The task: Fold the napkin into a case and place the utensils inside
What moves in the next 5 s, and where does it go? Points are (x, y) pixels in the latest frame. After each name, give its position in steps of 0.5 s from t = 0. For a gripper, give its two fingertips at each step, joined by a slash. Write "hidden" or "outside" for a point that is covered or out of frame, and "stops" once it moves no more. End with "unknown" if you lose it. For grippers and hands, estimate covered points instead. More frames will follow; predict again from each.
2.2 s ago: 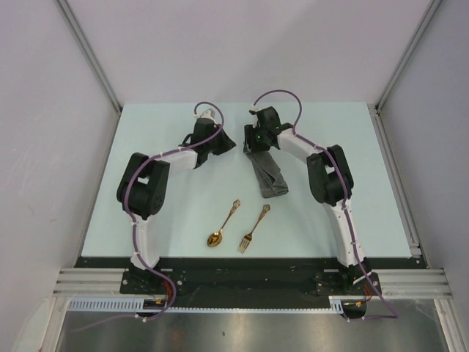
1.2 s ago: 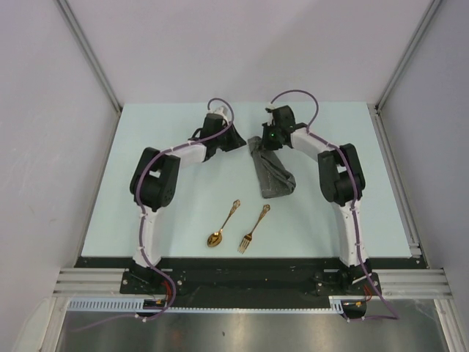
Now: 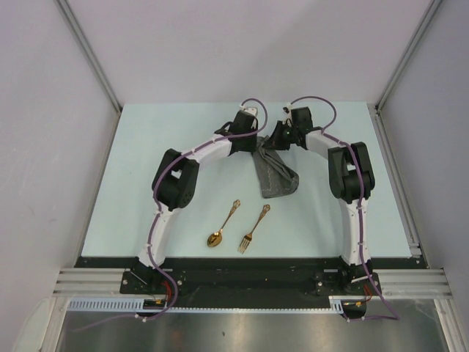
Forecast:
robot's right gripper: (265, 147)/(265, 147) (264, 148)/(264, 148) (261, 152)/(261, 152) (257, 152)/(257, 152) (256, 150)/(256, 150) (255, 146)/(255, 147) (253, 147)/(255, 149) (256, 146)/(260, 150) (254, 141)/(254, 141) (255, 150)/(255, 150) (246, 148)/(246, 148)

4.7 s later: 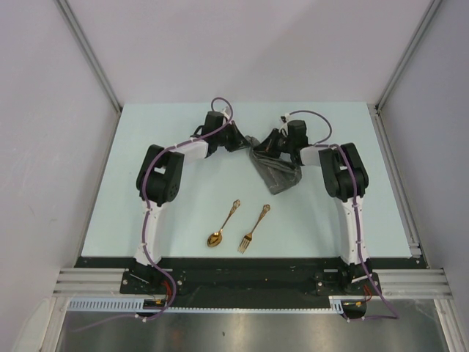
grey cloth napkin: (275, 168) (268, 165) (267, 165) stops
robot's left gripper: (251, 145)/(251, 145) (247, 146)/(247, 146) (237, 144)/(242, 142) (240, 135)/(245, 134) (238, 146)/(245, 146) (237, 145)/(241, 146) (238, 147)/(238, 147) (244, 142)/(244, 142) (234, 148)/(241, 147) (231, 148)/(238, 147) (234, 149)/(234, 149)
robot's right gripper: (254, 150)/(254, 150) (245, 146)/(246, 147) (244, 147)/(245, 149) (244, 149)/(244, 149) (246, 148)/(246, 148) (246, 148)/(246, 148) (244, 150)/(244, 150) (240, 149)/(240, 149) stops

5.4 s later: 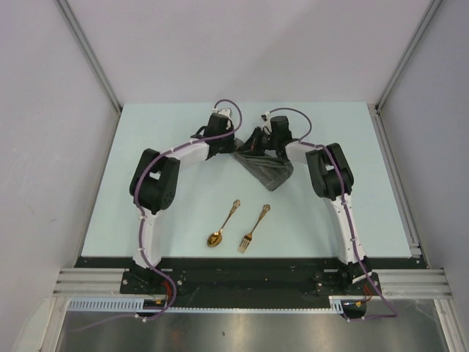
grey cloth napkin: (263, 165) (259, 164) (254, 162) (253, 161) (253, 161) (253, 162) (248, 164) stops
robot's left gripper: (235, 148)/(235, 148) (234, 145)/(234, 145) (232, 140)/(232, 140) (228, 141)/(228, 141) (230, 143)/(230, 143) (230, 144)/(230, 144) (226, 147)/(231, 145) (214, 150)/(225, 145) (227, 149)/(228, 148) (232, 154)/(234, 153) (231, 154)/(233, 153)
robot's right gripper: (237, 152)/(237, 152) (230, 150)/(230, 150) (228, 145)/(229, 147) (225, 148)/(229, 150) (240, 150)/(246, 153) (267, 156)/(271, 158) (258, 168)/(260, 170) (253, 172)/(255, 173) (252, 176)/(255, 177) (252, 175)/(255, 176) (243, 139)/(248, 140)

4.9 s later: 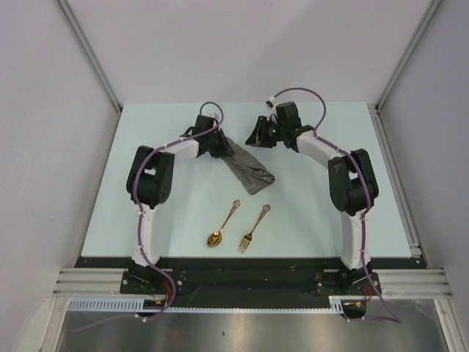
robot's left gripper: (231, 154)/(233, 153) (231, 154)/(232, 154) (228, 154)/(233, 152) (219, 134)/(220, 134) (219, 147)/(222, 146) (222, 149)/(222, 149) (222, 148)/(222, 148) (221, 146)/(221, 146) (224, 146)/(224, 146) (224, 147)/(224, 147) (222, 143)/(222, 143)
robot's right gripper: (246, 144)/(251, 145) (234, 147)/(234, 147) (225, 146)/(225, 146) (225, 147)/(225, 147) (224, 147)/(224, 147) (225, 148)/(225, 148) (224, 150)/(224, 150) (221, 148)/(221, 148) (220, 147)/(220, 147) (220, 151)/(220, 151) (216, 146)/(216, 146)

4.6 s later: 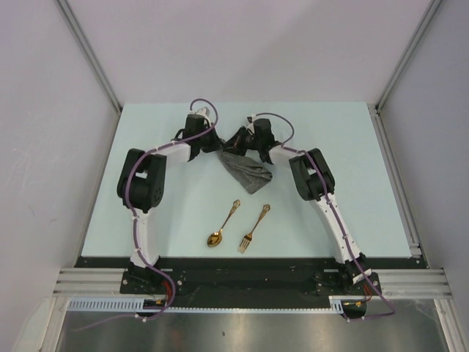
grey cloth napkin: (244, 167) (240, 170) (240, 172) (240, 171) (238, 171) (238, 172) (237, 172) (235, 171) stops
robot's left gripper: (224, 146)/(224, 146) (222, 146)/(222, 146) (220, 151)/(220, 151) (218, 152)/(218, 152) (218, 149)/(218, 149) (219, 151)/(220, 150) (209, 152)/(222, 145) (222, 176)/(224, 175) (244, 190)/(244, 190) stops
robot's right gripper: (219, 149)/(219, 149) (217, 150)/(217, 150) (223, 155)/(223, 155) (220, 155)/(220, 155) (214, 152)/(214, 153) (226, 152)/(228, 153) (248, 160)/(259, 159) (251, 182)/(265, 177) (253, 185)/(268, 179) (252, 183)/(261, 178) (249, 182)/(250, 182)

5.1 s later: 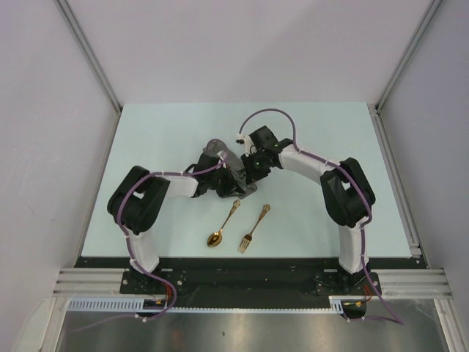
robot's left gripper: (244, 192)/(244, 192) (240, 195)/(242, 193) (227, 158)/(227, 158) (237, 163)/(238, 163) (229, 175)/(230, 175) (229, 175)/(230, 174) (230, 170)/(233, 168) (217, 142)/(219, 140) (213, 142)/(214, 141) (208, 143)/(211, 141) (211, 147)/(213, 147)
robot's right gripper: (247, 184)/(248, 183) (243, 190)/(243, 190) (242, 191)/(243, 191) (241, 191)/(243, 191) (243, 188)/(254, 186) (233, 172)/(236, 172) (237, 188)/(237, 188) (236, 185)/(237, 185) (231, 165)/(235, 165) (220, 148)/(221, 149) (216, 150)/(216, 150)

